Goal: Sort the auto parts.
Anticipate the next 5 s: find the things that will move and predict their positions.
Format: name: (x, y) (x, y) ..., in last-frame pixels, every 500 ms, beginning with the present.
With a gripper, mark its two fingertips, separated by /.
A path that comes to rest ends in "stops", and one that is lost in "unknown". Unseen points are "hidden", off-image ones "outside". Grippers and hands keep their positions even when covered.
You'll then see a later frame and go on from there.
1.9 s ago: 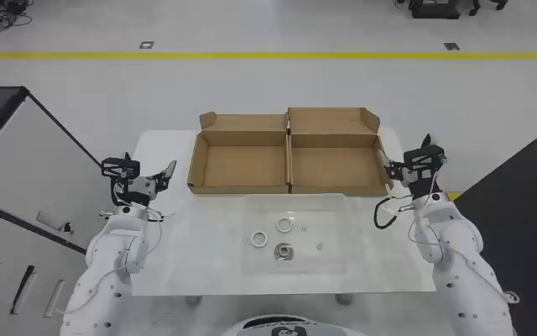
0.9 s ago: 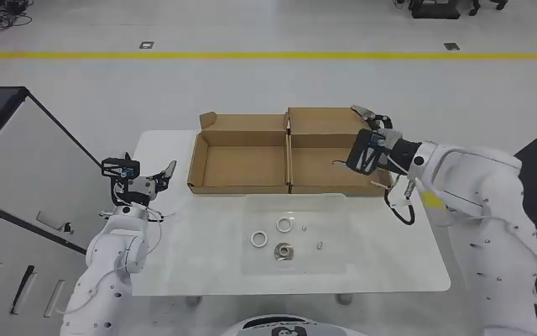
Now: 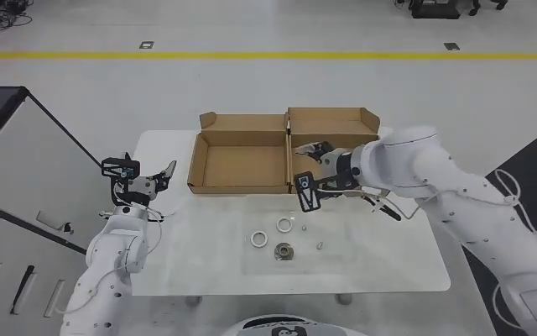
robot's right gripper: (315, 198)/(300, 142) (327, 221)/(300, 170) (326, 245)/(300, 193) (321, 252)/(303, 200) (321, 249)/(309, 199) (321, 248)/(313, 211) (323, 246)/(317, 220) (321, 248)/(317, 225) (321, 250)/(317, 227) (321, 249)/(318, 232) (316, 237)/(316, 237)

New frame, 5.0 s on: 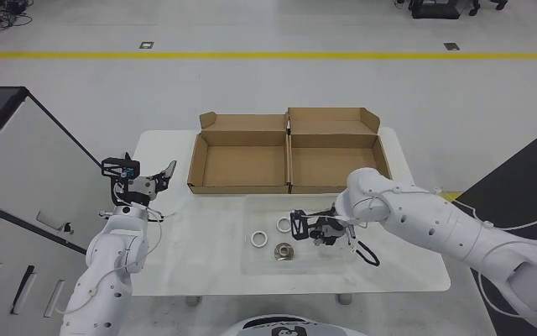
long silver bolt: (318, 243) (306, 227) (295, 211) (283, 195) (295, 179) (307, 162) (319, 146) (319, 146) (324, 150) (369, 162) (366, 167)
robot's right gripper: (316, 237)/(316, 237) (306, 229)/(306, 229) (304, 214)/(303, 214) (283, 188)/(283, 187) (267, 177)/(267, 177) (289, 157)/(289, 156) (320, 138)/(319, 137) (320, 138)/(319, 137) (318, 138)/(318, 137) (371, 151)/(370, 151) (353, 155)/(352, 154)

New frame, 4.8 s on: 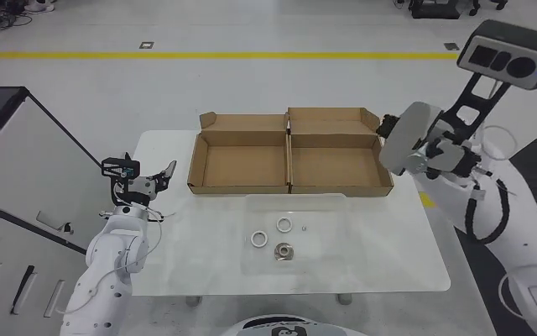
long silver bolt: (415, 163) (354, 177) (364, 185) (354, 183) (370, 184) (382, 189) (369, 173) (357, 158) (373, 111) (352, 81) (346, 124)
robot's right gripper: (404, 147)/(403, 146) (326, 163)/(325, 162) (395, 168)/(394, 167) (314, 178)/(314, 177) (362, 171)/(361, 170) (371, 175)/(369, 174) (371, 175)/(369, 174) (353, 147)/(352, 146) (375, 109)/(375, 108) (352, 78)/(352, 78) (345, 122)/(345, 122)

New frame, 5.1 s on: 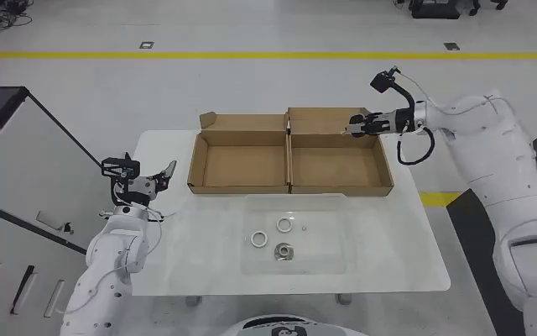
long silver bolt: (345, 133) (353, 131) (349, 138) (348, 152) (353, 164) (351, 168) (348, 171) (348, 171) (349, 170) hidden hidden
robot's right gripper: (347, 129)/(347, 129) (360, 130)/(360, 130) (350, 130)/(350, 130) (347, 149)/(348, 149) (356, 161)/(356, 161) (353, 163)/(353, 163) (351, 167)/(351, 167) (342, 173)/(356, 161) (336, 158)/(361, 134) (330, 153)/(352, 124) (332, 187)/(353, 146)

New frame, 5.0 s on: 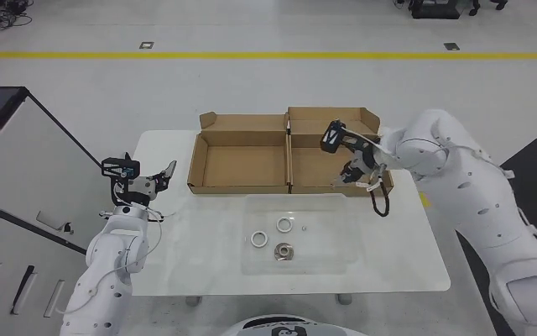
robot's right gripper: (332, 187)/(353, 146) (326, 213)/(341, 163) (321, 234)/(330, 181) (311, 244)/(319, 192) (306, 247)/(315, 205) (308, 237)/(314, 214) (306, 235)/(313, 216) (304, 234)/(310, 219) (302, 234)/(308, 219) stops

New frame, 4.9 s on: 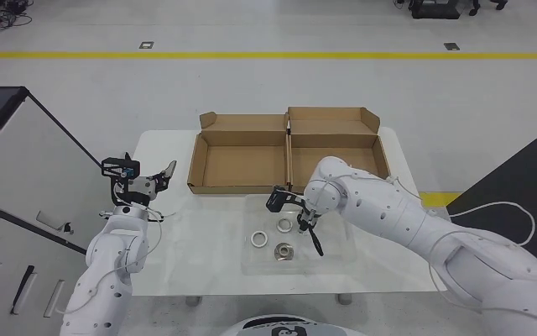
short silver bolt: (302, 228) (300, 222) (298, 215) (299, 204) (299, 183) (292, 173) (295, 171) (300, 169) (305, 171) (341, 183) (405, 202)
robot's right gripper: (302, 231)/(307, 220) (306, 220)/(306, 220) (301, 212)/(301, 212) (301, 204)/(301, 204) (300, 175)/(300, 175) (291, 169)/(291, 169) (296, 165)/(296, 165) (298, 164)/(298, 164) (296, 165)/(296, 164) (326, 180)/(325, 179) (403, 192)/(401, 192)

